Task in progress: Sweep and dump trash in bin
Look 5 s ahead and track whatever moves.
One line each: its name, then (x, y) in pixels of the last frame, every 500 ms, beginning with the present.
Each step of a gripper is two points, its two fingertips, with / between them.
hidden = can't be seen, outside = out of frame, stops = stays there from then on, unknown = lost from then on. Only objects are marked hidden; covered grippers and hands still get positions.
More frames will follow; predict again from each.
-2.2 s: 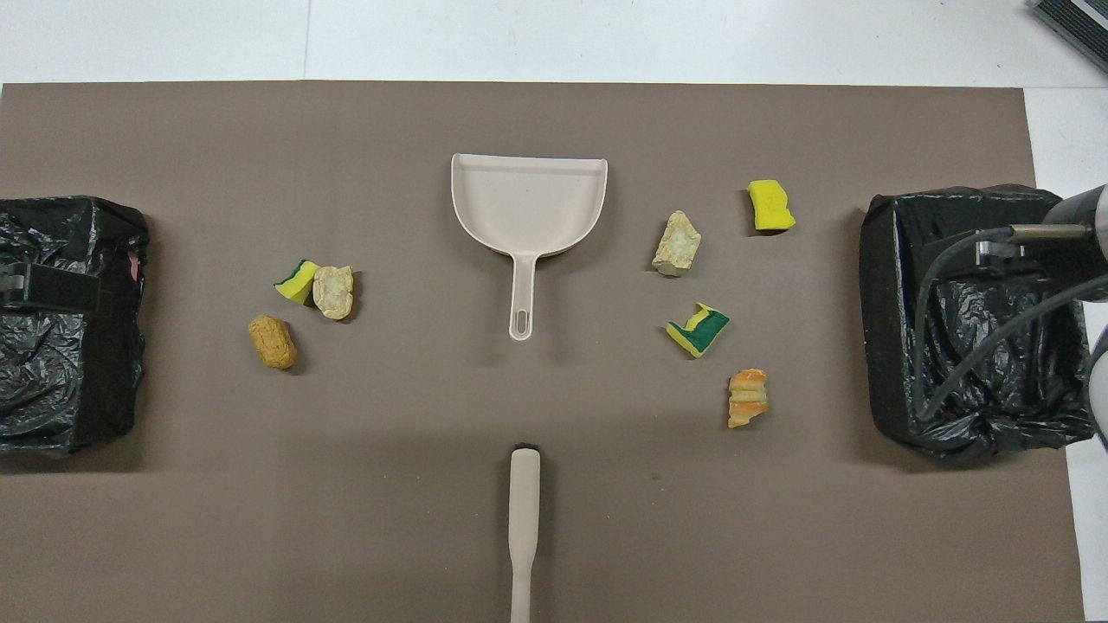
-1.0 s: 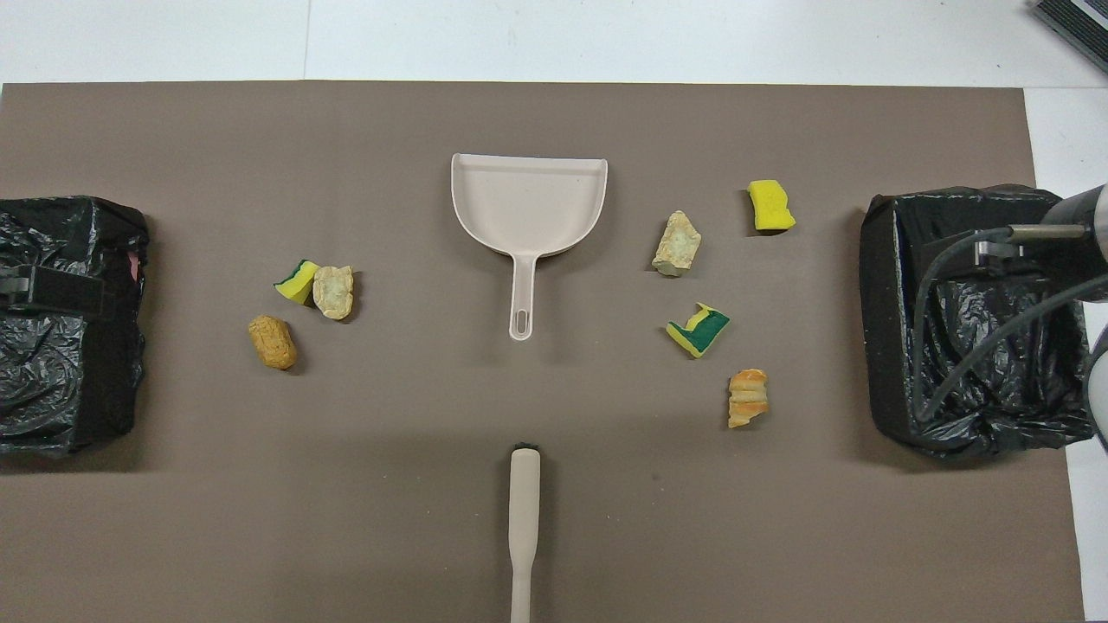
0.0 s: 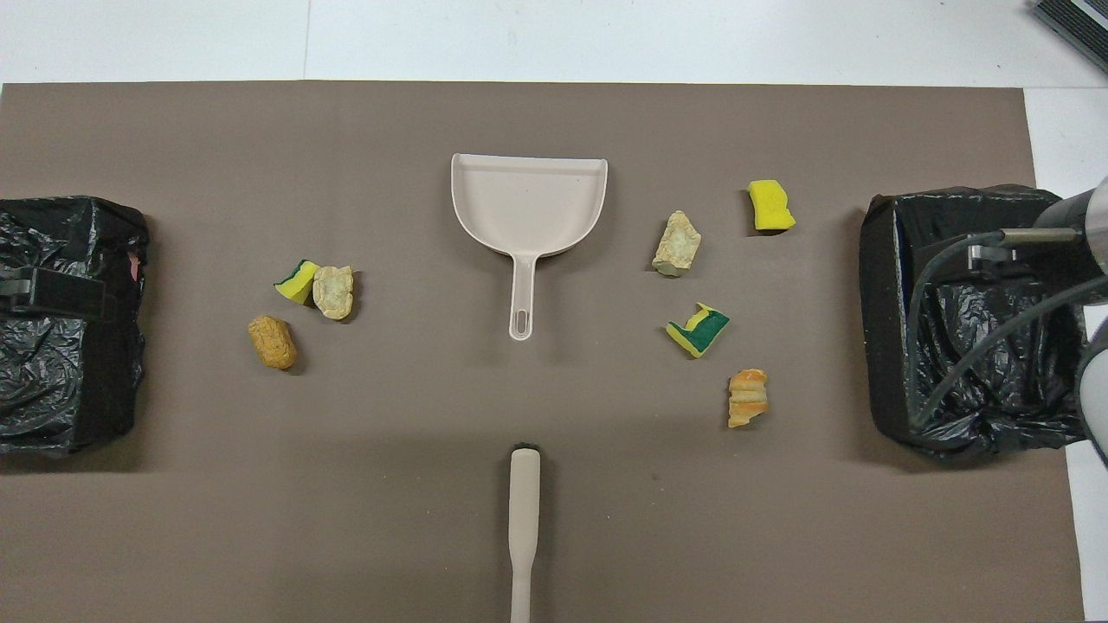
beige dustpan: (528, 222) (528, 222) (528, 222) (528, 222) (528, 222) (526, 221) (523, 222) (532, 229) (546, 250) (552, 280) (545, 282)
beige hand brush: (523, 543) (523, 543) (523, 543) (523, 543) (523, 543) (523, 543) (526, 543) (522, 541) (515, 539) (513, 538) (493, 508)
robot's left gripper: (121, 316)/(20, 316) (257, 436)/(169, 424) (394, 572)/(313, 555) (508, 612)/(435, 603) (555, 617)/(487, 611) outside/(499, 620) (531, 614)/(520, 613) (523, 610)/(512, 610) (536, 611)/(496, 609) (524, 609)/(505, 608) (505, 571)/(486, 572)
robot's right gripper: (1018, 283)/(918, 279) (859, 262)/(768, 257) (668, 242)/(595, 230) (576, 252)/(511, 242) (542, 268)/(489, 264) (527, 268)/(507, 267) (532, 263)/(511, 265) (564, 256)/(545, 267) (584, 263)/(571, 279) (605, 267)/(599, 287) (601, 260)/(600, 281)

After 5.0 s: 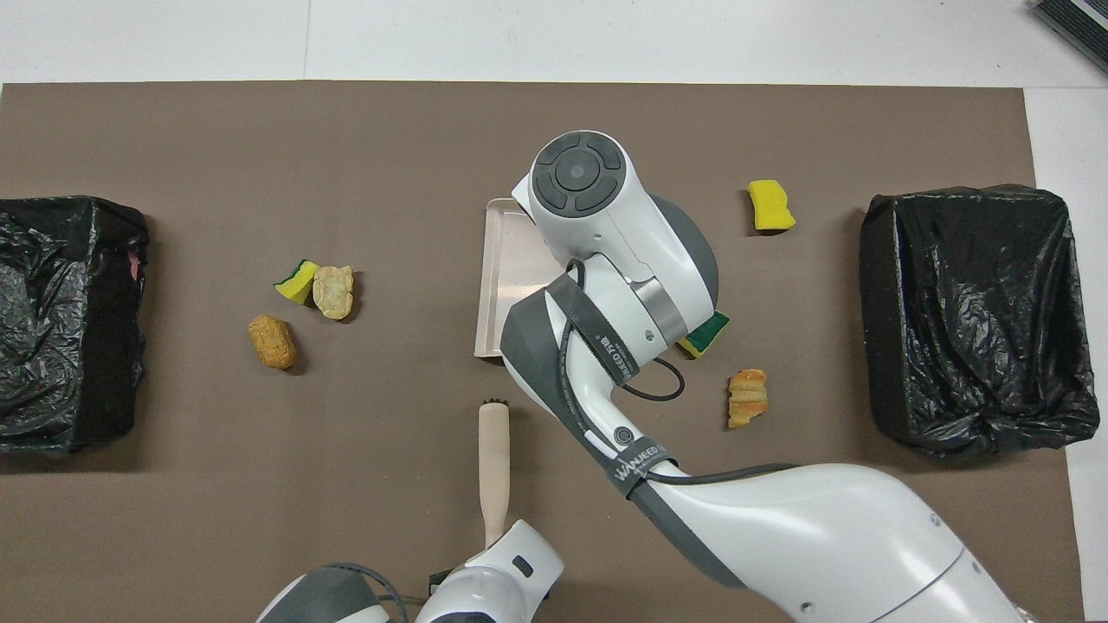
beige dustpan: (545, 282) (541, 287) (528, 296) (523, 300) (523, 302) (523, 307) (523, 313) (522, 312) (519, 310) (519, 318) (527, 325)
beige hand brush: (495, 509) (438, 490) (304, 415) (154, 260) (188, 277) (287, 335) (350, 343) (391, 348) (388, 372) (280, 425) (328, 438)
small yellow sponge piece with green edge: (298, 280) (298, 280) (298, 280) (298, 280) (299, 281) (326, 285) (383, 291) (433, 297) (499, 315) (500, 325) (504, 336)
bread piece with pale underside: (332, 291) (332, 291) (332, 291) (332, 291) (333, 291) (356, 293) (411, 299) (461, 306) (535, 318) (536, 325) (541, 333)
brown oval nugget: (272, 341) (272, 341) (272, 341) (272, 341) (279, 344) (321, 359) hidden hidden hidden (352, 372) (364, 371)
robot's left gripper: (508, 574)/(489, 574) (385, 548)/(363, 549) (225, 429)/(202, 430) (154, 323)/(133, 322) (221, 371)/(203, 369) (300, 397)/(282, 397) (396, 406)/(379, 405) (428, 422)/(410, 422) (342, 428)/(322, 434) (291, 483)/(272, 494) (357, 491)/(338, 498)
robot's right gripper: (601, 260)/(600, 282) (591, 271)/(591, 292) (586, 279)/(586, 300) (589, 281)/(589, 308) (591, 278)/(593, 318) (593, 294)/(594, 316) (590, 293)/(591, 315) (587, 290)/(589, 311) (586, 290)/(589, 311) (581, 291)/(586, 312) (594, 297)/(599, 318)

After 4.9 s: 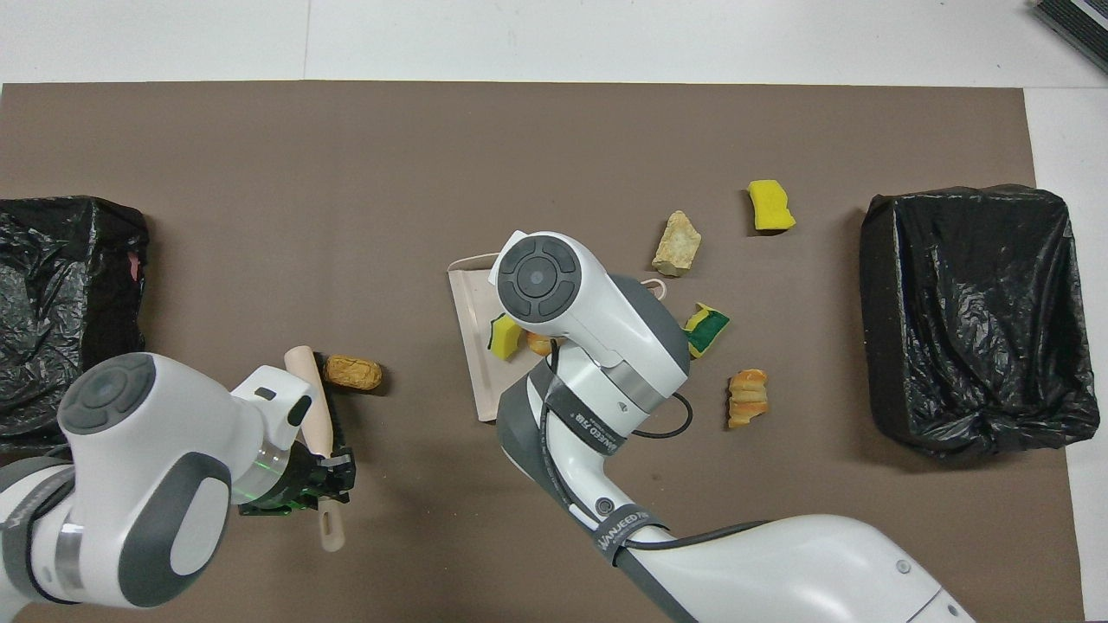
beige dustpan: (526, 325) (530, 325) (530, 325) (533, 321) (537, 316) (544, 307) (659, 270) (894, 243) (990, 277) (1062, 319) (1074, 314)
beige hand brush: (317, 440) (370, 431) (447, 450) (460, 450) (403, 434) (390, 426) (421, 454) (478, 504) stops
small yellow sponge piece with green edge: (504, 336) (507, 339) (507, 338) (498, 315) (502, 305) (510, 296) (627, 254) (860, 223) (956, 259) (1028, 302) (1011, 303)
bread piece with pale underside: (540, 332) (542, 334) (542, 334) (545, 327) (551, 321) (558, 313) (672, 279) (904, 258) (1000, 291) (1072, 326) (1042, 336)
brown oval nugget: (353, 372) (406, 365) (511, 375) (517, 367) (521, 361) (527, 353) (635, 322) (859, 298) (955, 330) (1033, 371) (1014, 374)
robot's left gripper: (343, 492)/(324, 500) (400, 486)/(382, 491) (488, 510)/(470, 513) (487, 509)/(469, 512) (406, 493)/(384, 496) (408, 503)/(386, 505) (484, 555)/(463, 557) (492, 573)/(473, 575) (492, 575)/(474, 576) (494, 566)/(475, 568) (495, 528)/(447, 537)
robot's right gripper: (591, 296)/(597, 317) (595, 298)/(600, 319) (596, 297)/(601, 319) (597, 293)/(602, 315) (602, 288)/(606, 309) (662, 266)/(663, 289) (845, 234)/(843, 260) (1047, 259)/(1043, 285) outside outside outside

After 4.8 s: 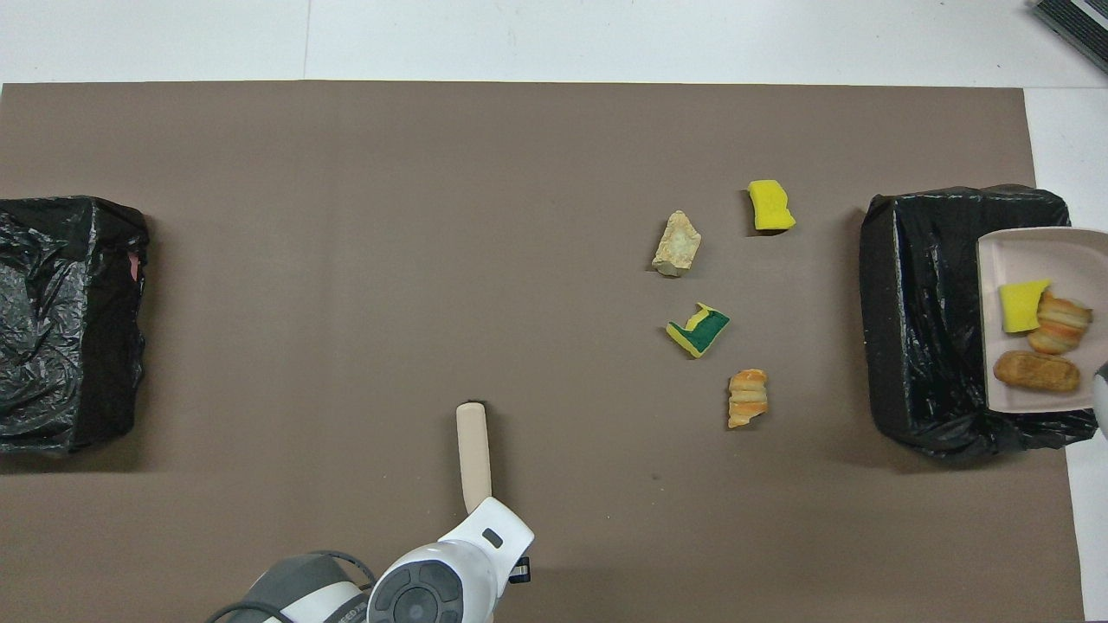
beige dustpan: (1066, 320) (1087, 302) (1073, 278) (972, 243) (817, 202) (675, 176) (564, 204) (483, 236) (457, 247) (457, 249) (459, 257)
small yellow sponge piece with green edge: (1023, 305) (987, 300) (966, 298) stops
bread piece with pale underside: (1060, 324) (1008, 361) (978, 382) stops
brown oval nugget: (1037, 372) (969, 378) (930, 381) stops
robot's left gripper: (497, 554)/(466, 558) (457, 462)/(386, 476) (346, 380)/(268, 391) (196, 349)/(107, 352) (194, 304)/(103, 302) (185, 297)/(94, 296) stops
robot's right gripper: outside outside outside (1066, 199)/(1066, 229) (918, 206)/(904, 234) (739, 225)/(715, 240) (571, 270)/(548, 272) (479, 309)/(456, 309) (467, 313)/(445, 312) (472, 315)/(447, 314) (483, 303)/(437, 301)

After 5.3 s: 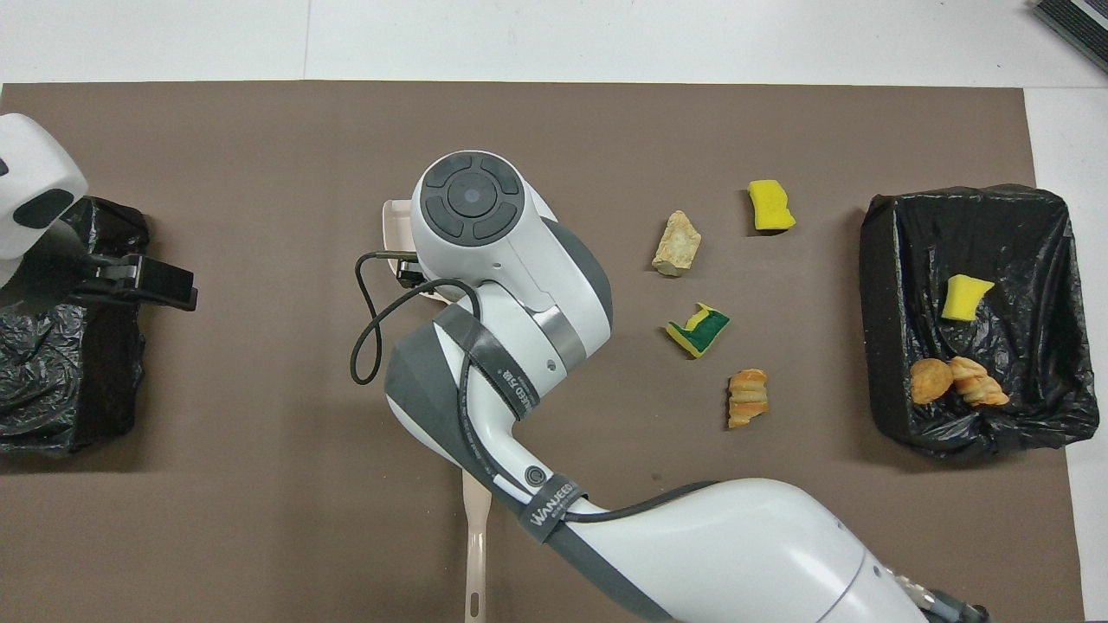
robot's left gripper: (186, 297)/(94, 296) (176, 287)/(83, 286) (163, 274)/(67, 274) (150, 278)/(51, 278) (164, 250)/(65, 248) (330, 232)/(245, 228) (465, 293)/(393, 291) (480, 339)/(415, 336) (486, 351)/(431, 349) (470, 350)/(448, 349) (429, 303)/(408, 293)
robot's right gripper: (495, 292)/(434, 286) (531, 342)/(454, 337) (543, 406)/(465, 404) (536, 520)/(463, 523) (543, 548)/(475, 551) (519, 561)/(454, 563) (508, 557)/(457, 558) (490, 561)/(461, 562) (484, 560)/(464, 561) (483, 559)/(464, 559) (497, 557)/(477, 556)

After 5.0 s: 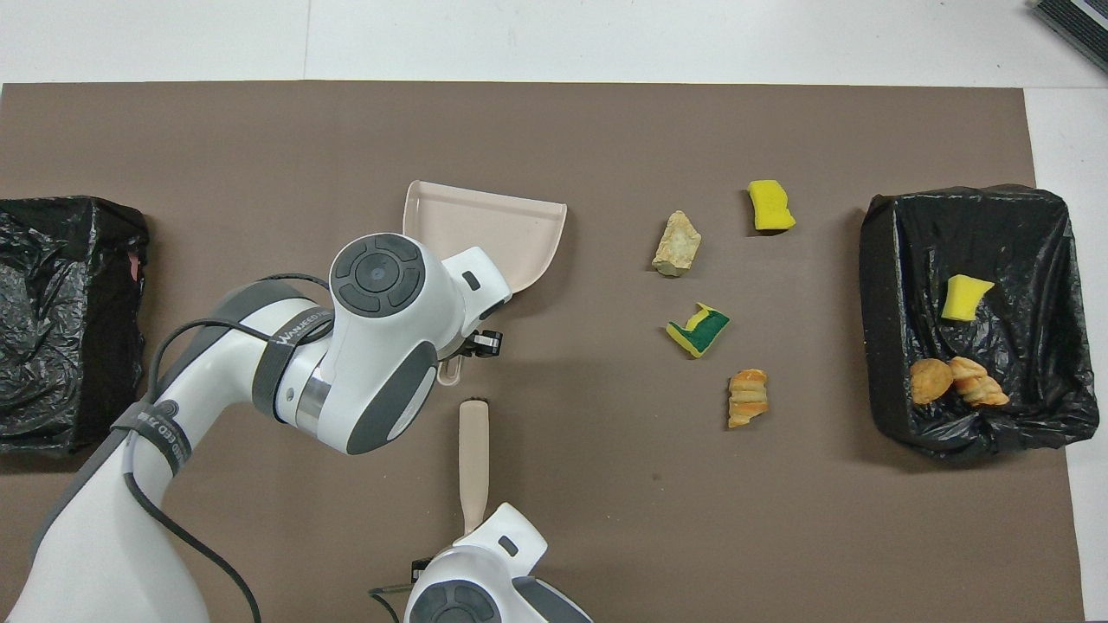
beige dustpan: (476, 256) (384, 247) (275, 235) (367, 325) (445, 363) (476, 356) stops
beige hand brush: (473, 500) (541, 492) (621, 483) (695, 476) (757, 459) (720, 408) (660, 386) (610, 347) (693, 284) (774, 253) (822, 209)
green-topped sponge piece: (698, 329) (698, 329) (698, 329) (698, 329) (698, 329) (696, 328) (655, 288) (612, 244) (616, 234) stops
striped croissant piece: (746, 396) (746, 396) (746, 396) (746, 396) (744, 393) (721, 360) (653, 333) (576, 308) stops
robot's left gripper: (436, 307)/(414, 298) (227, 280)/(208, 260) (126, 311)/(119, 286) (294, 385)/(289, 362) (342, 411)/(335, 389) (375, 410)/(367, 389) (381, 409)/(373, 388) (383, 407)/(375, 386) (374, 406)/(366, 385) (374, 407)/(366, 386) (360, 423)/(352, 402)
robot's right gripper: (493, 557)/(474, 556) (578, 549)/(558, 545) (651, 535)/(631, 528) (697, 526)/(678, 515) (738, 511)/(721, 500) (696, 452)/(679, 443) (598, 416)/(581, 410) (610, 400)/(591, 397) (744, 324)/(724, 326) (843, 256)/(824, 261) (823, 270)/(805, 274)

